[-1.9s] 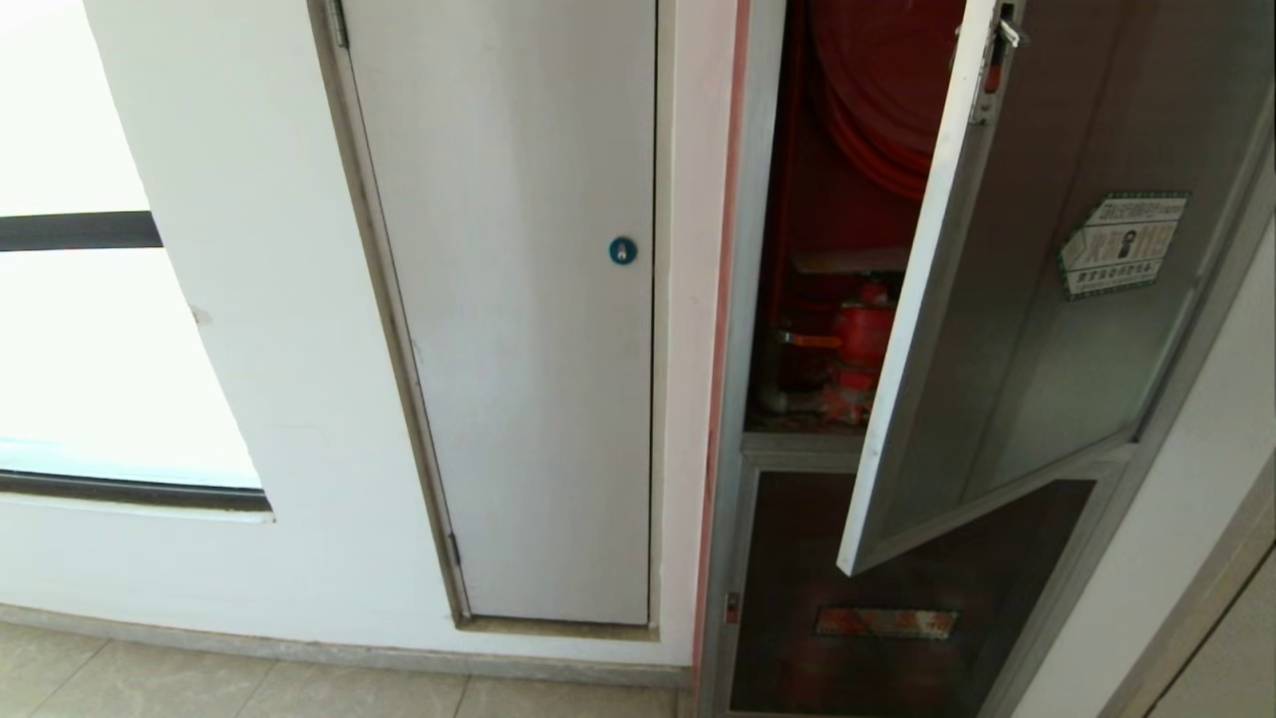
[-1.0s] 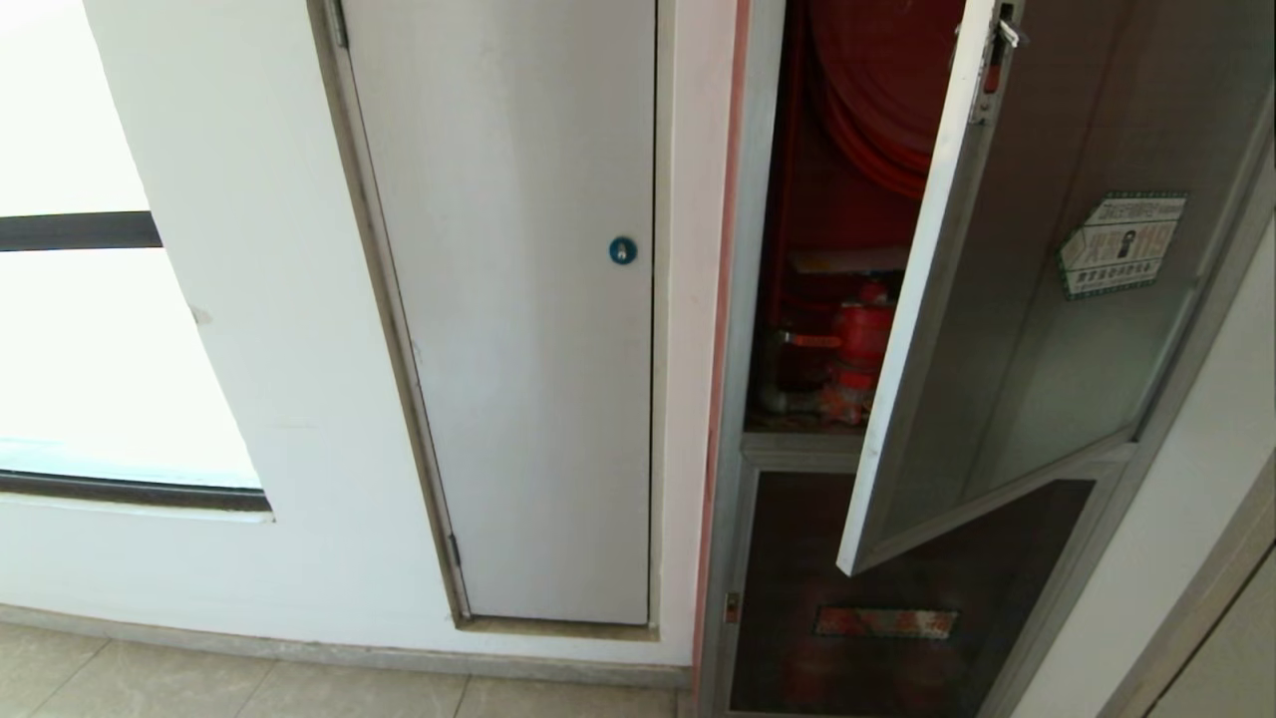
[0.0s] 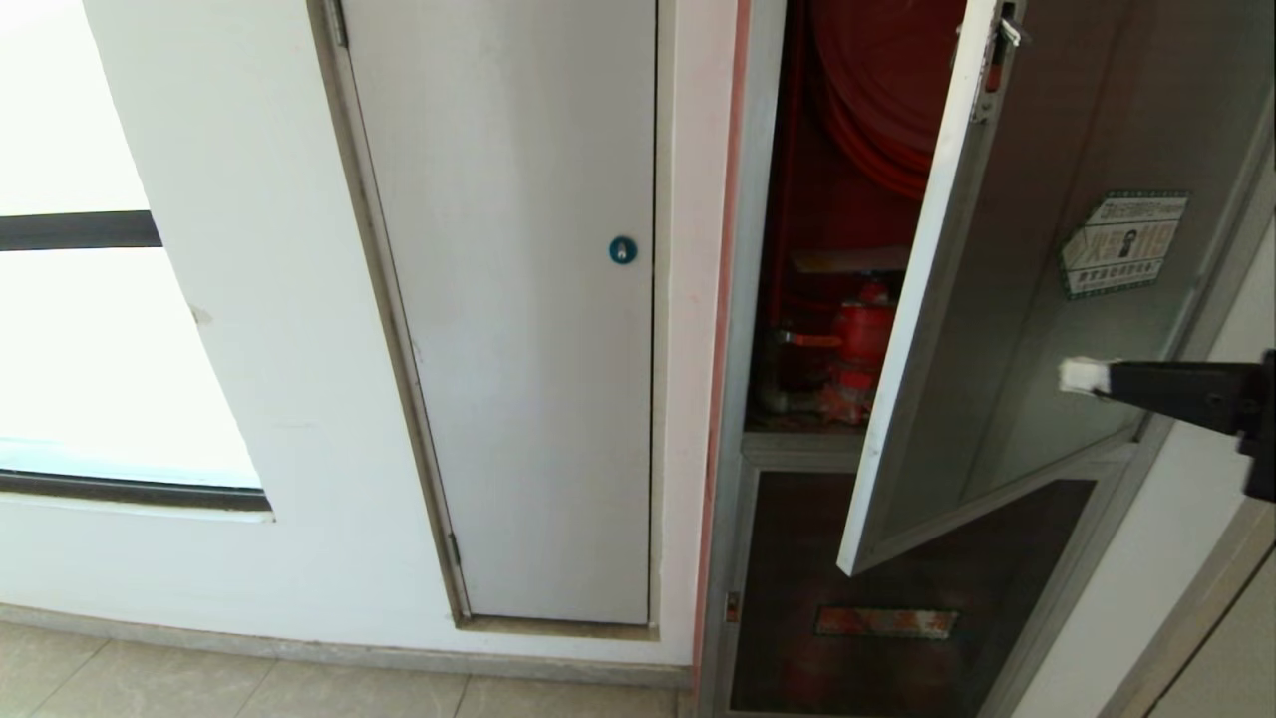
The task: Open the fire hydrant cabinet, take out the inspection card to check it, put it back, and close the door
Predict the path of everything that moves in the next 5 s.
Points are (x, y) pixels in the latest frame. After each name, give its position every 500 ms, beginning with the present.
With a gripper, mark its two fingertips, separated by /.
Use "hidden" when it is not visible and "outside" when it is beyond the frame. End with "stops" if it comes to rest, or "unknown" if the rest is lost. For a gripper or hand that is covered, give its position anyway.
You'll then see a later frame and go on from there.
metal-framed glass cabinet door: (1073, 229) (1073, 229) (1073, 229) (1073, 229) (1073, 229) (1073, 229) (1073, 229) (1084, 233) (1118, 255) (1167, 292) (1217, 412)
black gripper with white tips: (1061, 371)/(1061, 379) (876, 298)/(878, 306) (864, 212)/(870, 218) (864, 174)/(872, 178) (864, 168)/(872, 172) (870, 169)/(878, 173) (893, 166)/(901, 170) (918, 167)/(926, 171) (987, 172)/(995, 177) (1100, 177)/(1108, 182) (1246, 211)/(1254, 217)

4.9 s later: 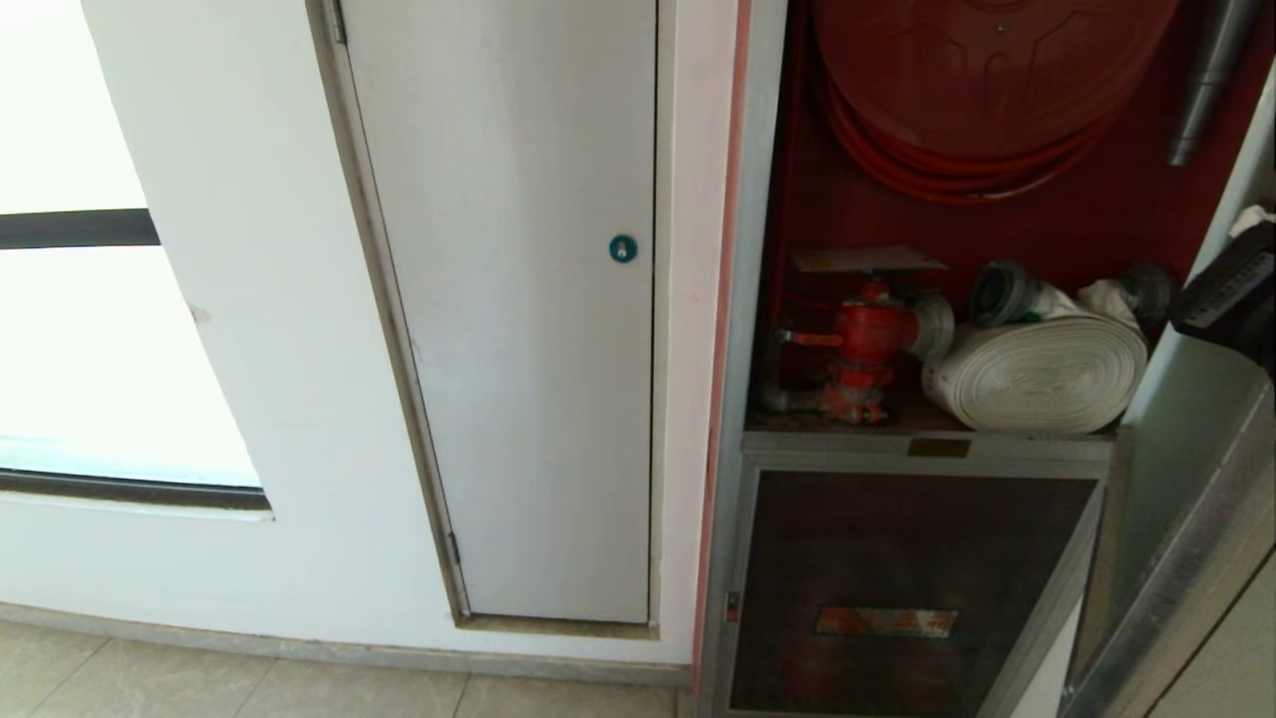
metal-framed glass cabinet door: (1216, 409) (1223, 427) (1228, 399) (1228, 380) (1227, 367) (1226, 354) stops

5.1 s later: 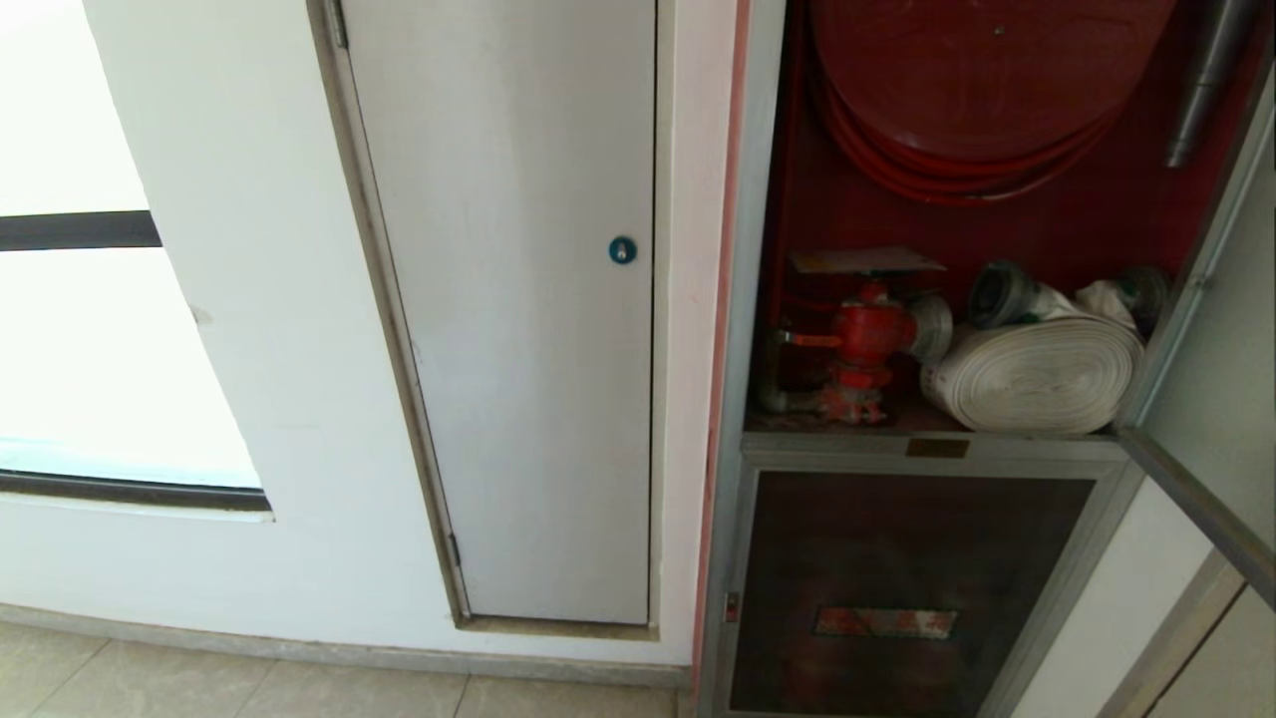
metal-framed glass cabinet door: (1224, 349) (1224, 349) (1224, 349) (1224, 349) (1224, 349) (1224, 349) (1224, 349) (1224, 349) (1232, 383) (1253, 463) hidden
laminated inspection card: (865, 259) (865, 259) (865, 259) (865, 259) (865, 259) (865, 259) (865, 259) (865, 259) (875, 265) (911, 282) (960, 306)

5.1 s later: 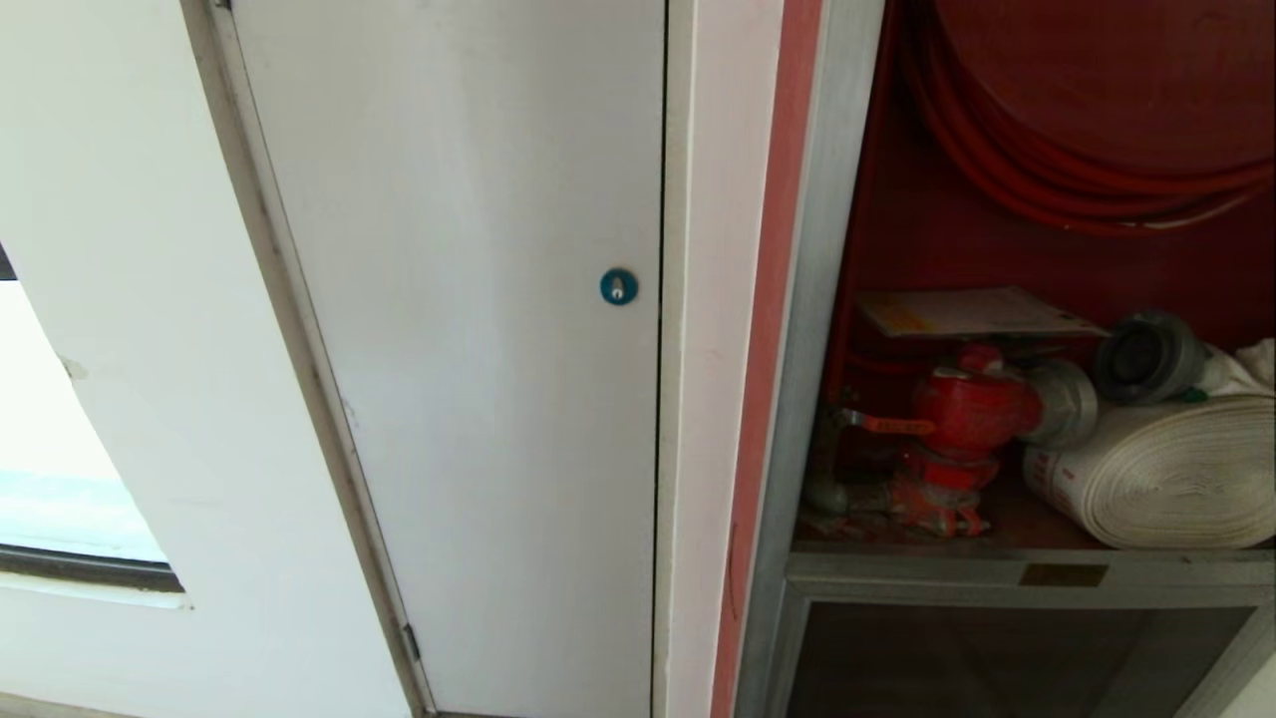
laminated inspection card: (973, 313) (1048, 351) (1074, 365) (1087, 372) (1101, 380) stops

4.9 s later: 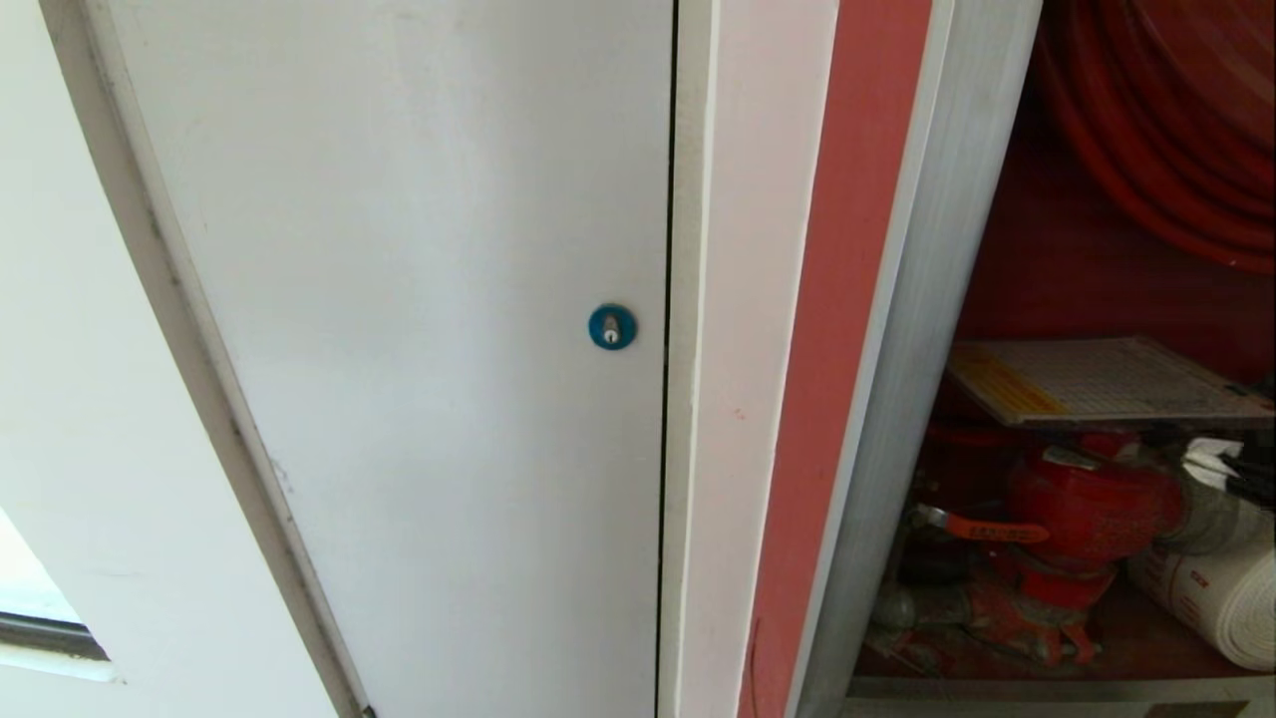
black gripper with white tips: (1188, 447)/(1184, 463) (1132, 412)/(1138, 469) (1094, 359)/(1108, 466) (1052, 334)/(1069, 461) (1077, 331)/(1088, 475) (1078, 337)/(1089, 480) (1029, 327)/(1051, 459) (1000, 324)/(1028, 449) (989, 326)/(1019, 442) (1000, 345)/(1022, 424) (1018, 380)/(1026, 394)

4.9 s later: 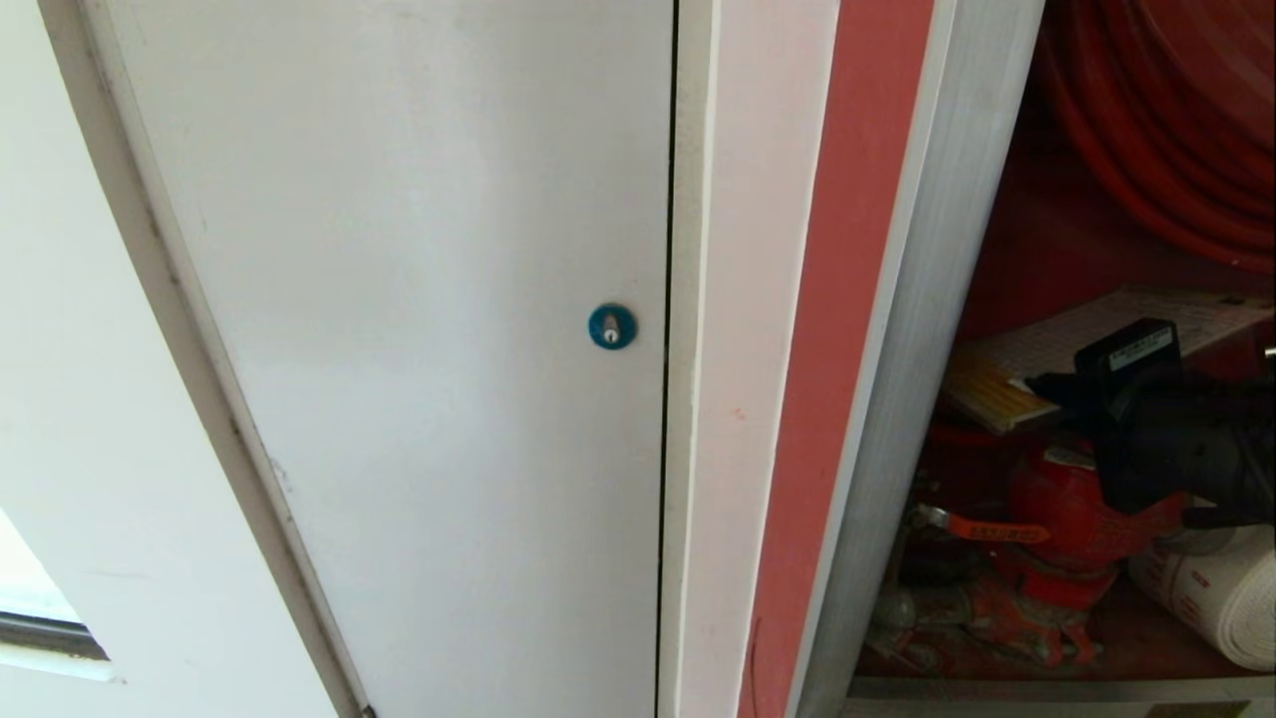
laminated inspection card: (1093, 355) (1119, 363) (1216, 355) (1231, 536) (1236, 540) (1200, 546) (1161, 525) (1097, 473) (961, 391) (845, 339) (815, 395)
black gripper with white tips: (1011, 381)/(1019, 395) (1046, 380)/(1054, 394) (1218, 393)/(1224, 407) outside outside outside outside outside (995, 633)/(1007, 626) (870, 603)/(884, 597) (856, 669)/(870, 661)

